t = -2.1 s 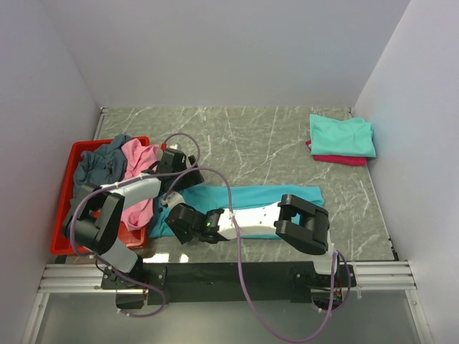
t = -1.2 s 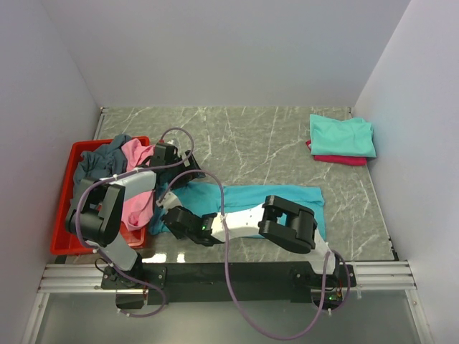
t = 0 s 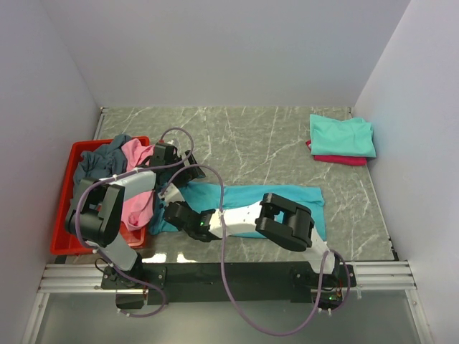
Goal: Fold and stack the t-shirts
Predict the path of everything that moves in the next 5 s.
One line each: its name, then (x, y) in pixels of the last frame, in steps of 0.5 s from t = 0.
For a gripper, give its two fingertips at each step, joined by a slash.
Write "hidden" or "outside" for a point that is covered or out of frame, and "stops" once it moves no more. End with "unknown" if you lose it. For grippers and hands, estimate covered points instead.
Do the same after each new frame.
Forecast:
turquoise blue t-shirt: (238, 211) (238, 211) (238, 211) (238, 211) (239, 211) (241, 210) (242, 208) (238, 208) (235, 206) (235, 202) (226, 195)
robot's left gripper: (187, 184)/(205, 176) (186, 184)/(204, 175) (186, 184)/(204, 175) (186, 174)/(205, 166) (186, 197)/(208, 192) (193, 191)/(213, 187) (202, 172)/(223, 169) (205, 156)/(225, 153) (194, 154)/(216, 151) (198, 167)/(218, 164) (202, 149)/(221, 145)
robot's right gripper: (176, 215)/(178, 214) (177, 219)/(177, 219) (173, 230)/(177, 226) (213, 200)/(222, 195) (244, 196)/(254, 194) (247, 198)/(257, 197) (247, 201)/(256, 201) (225, 213)/(234, 211) (241, 212)/(251, 210) (250, 219)/(260, 217) (233, 224)/(242, 222)

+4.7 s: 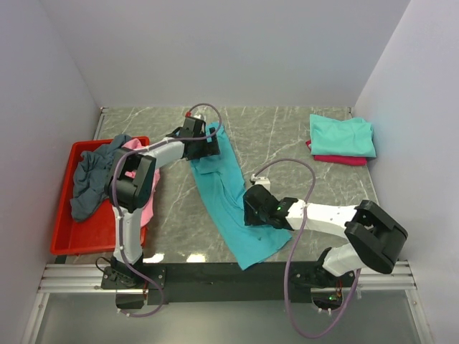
turquoise blue t-shirt: (233, 200) (224, 193) (222, 192) (221, 191) (221, 191) stops
robot's left gripper: (200, 158)/(219, 153) (202, 146)/(221, 141) (204, 146)/(224, 142) (207, 148)/(226, 144) (209, 148)/(228, 143) (210, 146)/(229, 142) (211, 145)/(230, 141) (211, 145)/(230, 141) (212, 144)/(231, 140) (199, 136)/(219, 131) (187, 205)/(209, 202)
robot's right gripper: (245, 219)/(255, 218) (229, 229)/(238, 227) (229, 242)/(240, 239) (237, 247)/(248, 244) (237, 250)/(244, 248) (243, 251)/(243, 251) (235, 253)/(235, 253) (234, 255)/(234, 255) (222, 254)/(238, 247) (243, 232)/(259, 230) (241, 241)/(256, 240)

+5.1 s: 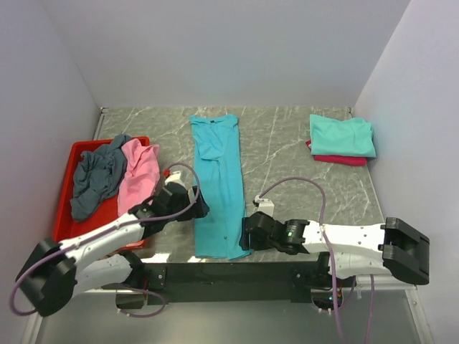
turquoise blue t-shirt: (219, 188) (219, 188) (219, 188) (219, 188) (219, 189) (219, 193) (219, 198) (219, 188) (218, 179) (218, 171) (218, 169)
robot's left gripper: (186, 212)/(208, 208) (183, 237)/(203, 232) (190, 250)/(207, 245) (194, 252)/(204, 248) (197, 253)/(200, 252) (202, 255)/(202, 255) (206, 265)/(206, 265) (211, 235)/(211, 235) (201, 208)/(201, 208) (198, 187)/(198, 187) (199, 180)/(199, 180)
robot's right gripper: (240, 243)/(254, 242) (239, 245)/(253, 245) (238, 246)/(251, 246) (237, 247)/(250, 247) (242, 249)/(248, 248) (245, 252)/(245, 252) (249, 258)/(249, 258) (250, 229)/(250, 229) (242, 202)/(242, 202) (238, 184)/(238, 184) (238, 177)/(238, 177)

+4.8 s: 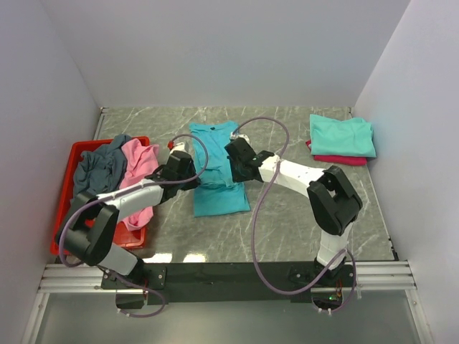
turquoise blue t-shirt: (218, 169) (218, 168) (218, 168) (218, 168) (218, 168) (218, 170) (218, 174) (219, 177) stops
robot's left gripper: (199, 180)/(199, 180) (199, 176)/(199, 176) (187, 168)/(208, 163) (221, 191)/(242, 191) (228, 198)/(248, 199) (229, 205)/(248, 207) (229, 212)/(249, 216) (224, 198)/(247, 202) (187, 209)/(210, 206) (181, 218)/(203, 213) (180, 220)/(202, 215)
robot's right gripper: (238, 177)/(238, 177) (238, 173)/(238, 173) (235, 167)/(248, 165) (232, 178)/(245, 176) (227, 184)/(238, 182) (224, 175)/(235, 173) (232, 169)/(243, 167) (247, 171)/(260, 170) (243, 208)/(256, 206) (238, 219)/(250, 217) (239, 217)/(244, 216)

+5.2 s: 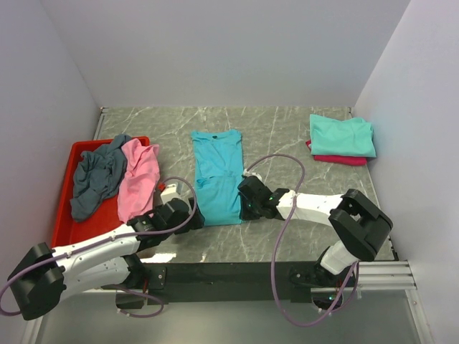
turquoise blue t-shirt: (219, 178) (219, 179) (219, 179) (220, 184) (225, 196) (230, 209) (234, 208) (236, 202) (237, 197) stops
robot's left gripper: (181, 223)/(203, 218) (184, 225)/(204, 219) (189, 222)/(200, 218) (195, 221)/(195, 221) (198, 231)/(198, 231) (204, 253)/(204, 253) (218, 252)/(218, 252) (219, 218)/(219, 218) (217, 203)/(217, 203) (214, 192)/(214, 192) (214, 184)/(214, 184)
robot's right gripper: (241, 217)/(242, 217) (241, 218)/(241, 218) (240, 218)/(240, 218) (240, 219)/(240, 219) (245, 227)/(245, 227) (253, 252)/(253, 252) (257, 253)/(257, 253) (263, 217)/(263, 217) (263, 196)/(263, 196) (261, 189)/(261, 189) (257, 179)/(257, 179)

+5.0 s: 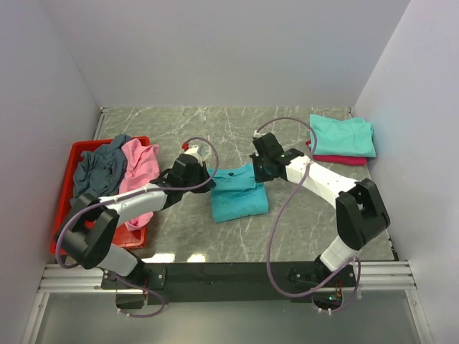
turquoise blue t-shirt: (238, 193) (238, 193) (238, 194) (238, 195) (238, 197) (238, 198) (239, 199) (239, 199) (239, 199) (239, 198) (254, 187)
robot's left gripper: (215, 184)/(215, 184) (208, 172)/(213, 171) (237, 186)/(242, 187) (245, 207)/(251, 208) (244, 210)/(249, 211) (238, 210)/(244, 211) (216, 195)/(224, 196) (217, 203)/(224, 203) (219, 202)/(225, 202) (219, 202)/(225, 202) (214, 201)/(221, 201)
robot's right gripper: (257, 179)/(257, 179) (252, 173)/(267, 172) (248, 176)/(263, 175) (243, 181)/(257, 180) (244, 173)/(257, 172) (249, 166)/(265, 165) (257, 181)/(273, 182) (254, 194)/(268, 197) (241, 193)/(253, 195) (234, 197)/(239, 197) (248, 192)/(248, 192)

